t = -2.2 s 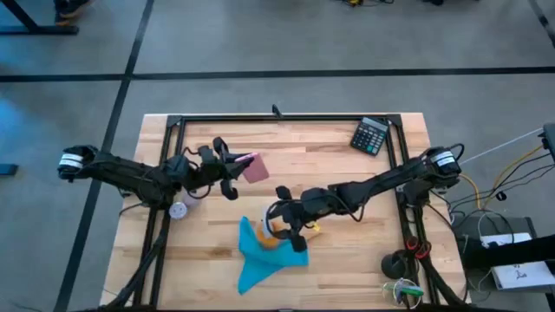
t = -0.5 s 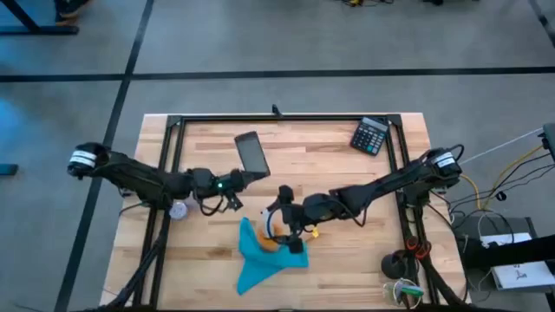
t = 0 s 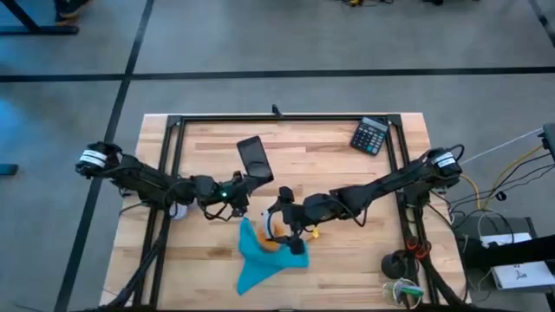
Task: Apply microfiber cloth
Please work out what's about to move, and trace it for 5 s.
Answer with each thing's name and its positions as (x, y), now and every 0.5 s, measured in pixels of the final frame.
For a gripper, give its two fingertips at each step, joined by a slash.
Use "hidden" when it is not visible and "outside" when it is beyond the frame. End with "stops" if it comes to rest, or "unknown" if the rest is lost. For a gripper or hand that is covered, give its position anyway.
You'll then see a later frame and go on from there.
pink smartphone: (255, 159) (258, 170) (255, 169) (253, 167) (245, 168) (236, 171) (235, 176) (238, 182) (240, 186) (245, 195) (250, 206)
orange spray bottle: (270, 231) (270, 231) (270, 231) (270, 231) (269, 223) (268, 201) (271, 171) (279, 147) (283, 138) stops
left gripper: (269, 179)/(266, 180) (268, 187)/(265, 189) (268, 187)/(265, 189) (265, 185)/(263, 187) (258, 184)/(256, 186) (250, 184)/(249, 187) (247, 188)/(248, 190) (248, 192)/(249, 195) (250, 195)/(251, 198) (254, 203)/(254, 206) (259, 208)/(258, 213)
right gripper: (265, 213)/(267, 240) (265, 213)/(266, 241) (264, 213)/(266, 240) (264, 212)/(266, 239) (265, 201)/(266, 228) (268, 179)/(265, 206) (274, 151)/(267, 174) (280, 131)/(273, 150) (288, 126)/(282, 146) (296, 138)/(289, 160) (291, 181)/(289, 205)

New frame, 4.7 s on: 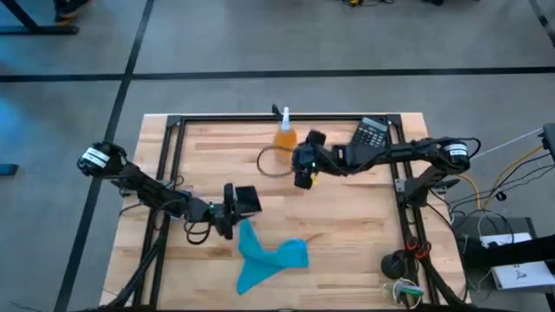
pink smartphone: (247, 200) (251, 210) (254, 219) (254, 232) (254, 239) (255, 231) (259, 204) (263, 179) (266, 177) (269, 188) (267, 198)
blue microfiber cloth: (265, 257) (265, 257) (265, 257) (265, 257) (262, 257) (262, 247) (263, 226) (265, 206) (267, 198) stops
left gripper: (256, 208)/(256, 211) (261, 209)/(260, 213) (263, 208)/(263, 214) (262, 217)/(262, 222) (262, 225)/(262, 231) (263, 221)/(263, 226) (265, 195)/(266, 200) (268, 172)/(270, 176) (272, 172)/(273, 176) (278, 184)/(278, 189) (275, 205)/(274, 209)
right gripper: (298, 146)/(292, 168) (287, 204)/(286, 229) (277, 237)/(276, 261) (274, 250)/(272, 261) (272, 250)/(272, 254) (270, 236)/(269, 239) (271, 208)/(270, 211) (271, 181)/(271, 184) (273, 175)/(272, 178) (279, 181)/(279, 184) (281, 183)/(281, 186)

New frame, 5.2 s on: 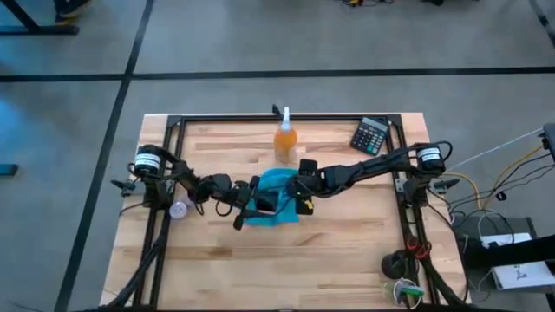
left gripper: (273, 213)/(272, 217) (266, 220)/(265, 224) (255, 201)/(251, 216) (244, 201)/(242, 208) stops
right gripper: (281, 184)/(281, 187) (283, 185)/(283, 188) (291, 178)/(291, 181) (293, 171)/(292, 174) (292, 171)/(291, 175) (285, 176)/(285, 180) (272, 187)/(272, 190) (259, 199)/(259, 203) (251, 203)/(251, 207) (253, 196)/(253, 199) (263, 188)/(263, 192)

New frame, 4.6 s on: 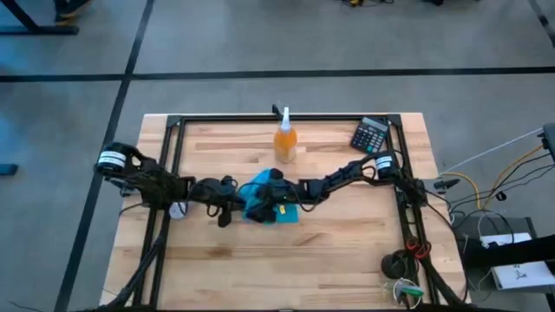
right gripper: (254, 194)/(254, 198) (266, 187)/(265, 190) (275, 184)/(274, 187) (266, 203)/(266, 206) (263, 199)/(263, 203) (272, 187)/(272, 191) (281, 182)/(280, 185) (275, 192)/(275, 195) (264, 204)/(264, 207) (258, 203)/(258, 206) (252, 201)/(252, 205)

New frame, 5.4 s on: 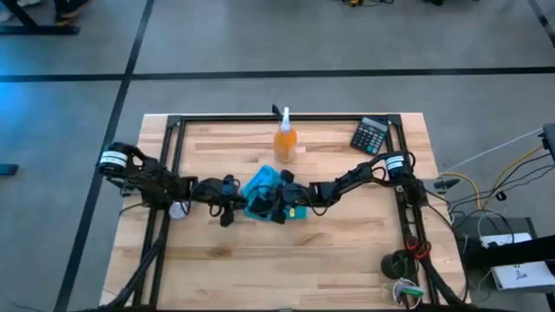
right gripper: (263, 194)/(263, 198) (265, 211)/(265, 214) (258, 211)/(258, 214) (253, 204)/(253, 207) (267, 187)/(266, 190) (281, 178)/(280, 181) (279, 181)/(278, 185) (265, 198)/(265, 201) (264, 210)/(264, 214) (264, 213)/(264, 216) (262, 207)/(262, 211)

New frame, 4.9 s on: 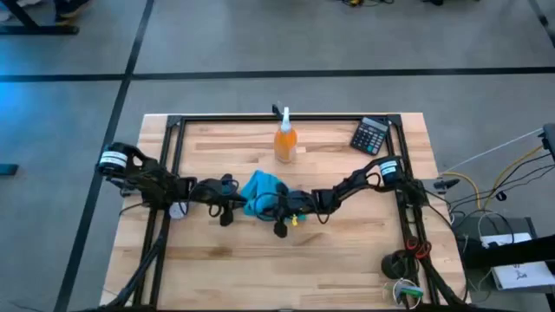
blue microfiber cloth: (268, 196) (269, 194) (274, 191) (277, 189) stops
right gripper: (261, 210)/(261, 213) (265, 198)/(264, 202) (277, 181)/(276, 185) (290, 177)/(289, 180) (293, 174)/(292, 185) (289, 177)/(288, 194) (276, 187)/(278, 203) (264, 193)/(269, 207) (261, 194)/(267, 208) (259, 196)/(263, 207) (258, 198)/(260, 205)

